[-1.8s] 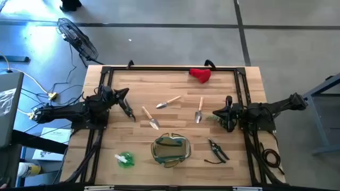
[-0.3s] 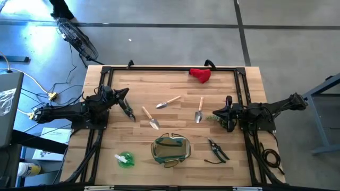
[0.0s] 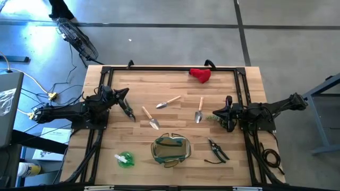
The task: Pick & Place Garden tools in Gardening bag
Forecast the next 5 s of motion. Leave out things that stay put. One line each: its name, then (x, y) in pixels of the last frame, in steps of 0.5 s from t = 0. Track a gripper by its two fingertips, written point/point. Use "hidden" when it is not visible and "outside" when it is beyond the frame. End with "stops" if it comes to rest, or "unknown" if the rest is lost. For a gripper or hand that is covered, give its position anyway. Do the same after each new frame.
robot's left gripper: (129, 88)/(129, 88) (129, 88)/(129, 88) (129, 88)/(129, 88) (128, 87)/(128, 87) (130, 90)/(130, 90) (129, 89)/(130, 94) (113, 83)/(111, 92) (124, 92)/(121, 102) (126, 109)/(124, 117) (117, 124)/(117, 130) (122, 138)/(119, 147)
robot's right gripper: (213, 112)/(213, 112) (213, 112)/(213, 112) (213, 112)/(213, 112) (213, 111)/(213, 111) (214, 110)/(214, 110) (213, 114)/(213, 114) (211, 119)/(211, 119) (212, 104)/(212, 104) (213, 96)/(213, 96) stops

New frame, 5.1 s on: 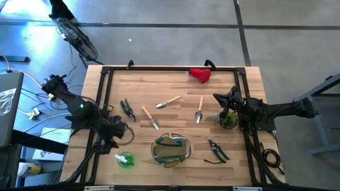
green spray bottle: (125, 160) (125, 160) (125, 160) (125, 160) (125, 160) (126, 160) (126, 160) (126, 160) (126, 159) (125, 156) (124, 152)
robot's left gripper: (122, 139)/(119, 148) (121, 148)/(117, 157) (123, 151)/(120, 160) (122, 154)/(118, 163) (124, 153)/(121, 162) (126, 153)/(122, 162) (126, 153)/(123, 162) (126, 154)/(124, 160) (127, 154)/(126, 158) (124, 150)/(123, 153) (125, 147)/(124, 150)

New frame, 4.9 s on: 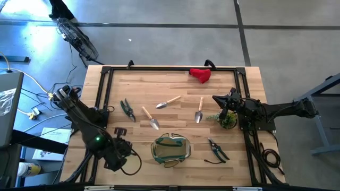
green spray bottle: (124, 153) (125, 149) (130, 141) (142, 142) (149, 145) (155, 148) (162, 153) (166, 155) (169, 155) (171, 154) (170, 153)
robot's left gripper: (125, 147)/(124, 151) (126, 142)/(126, 146) (133, 136)/(132, 139) (143, 135)/(143, 139) (153, 138)/(153, 142) (163, 140)/(163, 143) (168, 146)/(168, 149) (172, 151)/(171, 153) (175, 151)/(175, 153) (177, 153)/(177, 155) (177, 154)/(177, 156)
robot's right gripper: (212, 96)/(212, 96) (212, 97)/(212, 97) (212, 106)/(212, 106) (214, 113)/(214, 113) (216, 118)/(216, 118) (216, 121)/(216, 121) (214, 122)/(214, 122) (214, 122)/(214, 122) (215, 125)/(215, 125) stops

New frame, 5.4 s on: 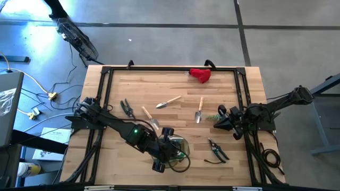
green spray bottle: (167, 152) (165, 152) (164, 152) (162, 152) (160, 152) stops
green gardening bag: (169, 150) (166, 150) (166, 150) (163, 149) (160, 149) stops
robot's left gripper: (176, 151)/(175, 153) (173, 152)/(173, 154) (172, 151)/(172, 154) (169, 150)/(168, 152) (168, 150)/(167, 153) (166, 149)/(165, 154) (165, 145)/(164, 152) (162, 130)/(162, 137) (155, 134)/(155, 141) (148, 141)/(148, 148) (138, 155)/(136, 163)
robot's right gripper: (213, 126)/(213, 126) (213, 127)/(213, 127) (213, 127)/(213, 127) (213, 127)/(213, 127) (214, 128)/(214, 128) (215, 130)/(215, 130) (215, 130)/(215, 130) (215, 126)/(215, 126) (218, 121)/(218, 121) (228, 129)/(228, 129) (210, 154)/(210, 154)

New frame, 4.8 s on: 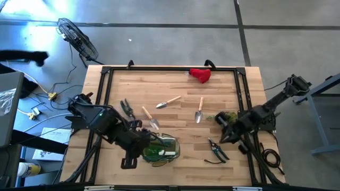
robot's left gripper: (143, 147)/(142, 155) (132, 161)/(130, 169) (128, 164)/(127, 172) (128, 163)/(128, 171) (130, 161)/(129, 169) (140, 145)/(140, 153) (146, 92)/(148, 100) (148, 76)/(150, 83) (142, 82)/(142, 88) (137, 90)/(139, 95) (138, 90)/(139, 94)
robot's right gripper: (219, 143)/(219, 143) (204, 155)/(204, 155) (205, 154)/(202, 149) (210, 162)/(203, 151) (197, 141)/(193, 130) (186, 109)/(188, 102) (186, 90)/(188, 85) (196, 89)/(200, 85) (201, 92)/(208, 89) (202, 97)/(209, 96) (199, 101)/(206, 101)

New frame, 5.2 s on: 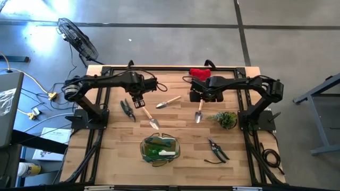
small wooden-handled trowel: (199, 110) (199, 110) (199, 110) (201, 111) (203, 111) (203, 109) (197, 105) (192, 111) (196, 125) (194, 132) (190, 139)
robot's left gripper: (135, 91)/(136, 96) (132, 94)/(133, 99) (135, 94)/(136, 99) (135, 95)/(136, 100) (132, 98)/(133, 103) (131, 105)/(133, 109) (135, 105)/(136, 110) (140, 105)/(141, 109) (144, 103)/(145, 107) (145, 103)/(146, 107) (147, 102)/(148, 106)
robot's right gripper: (199, 100)/(207, 100) (201, 100)/(208, 101) (199, 104)/(206, 104) (200, 105)/(207, 105) (203, 105)/(205, 105) (200, 100)/(201, 100) (191, 96)/(192, 95) (188, 113)/(188, 111) (191, 127)/(190, 125) (197, 129)/(196, 127) (190, 138)/(189, 136)

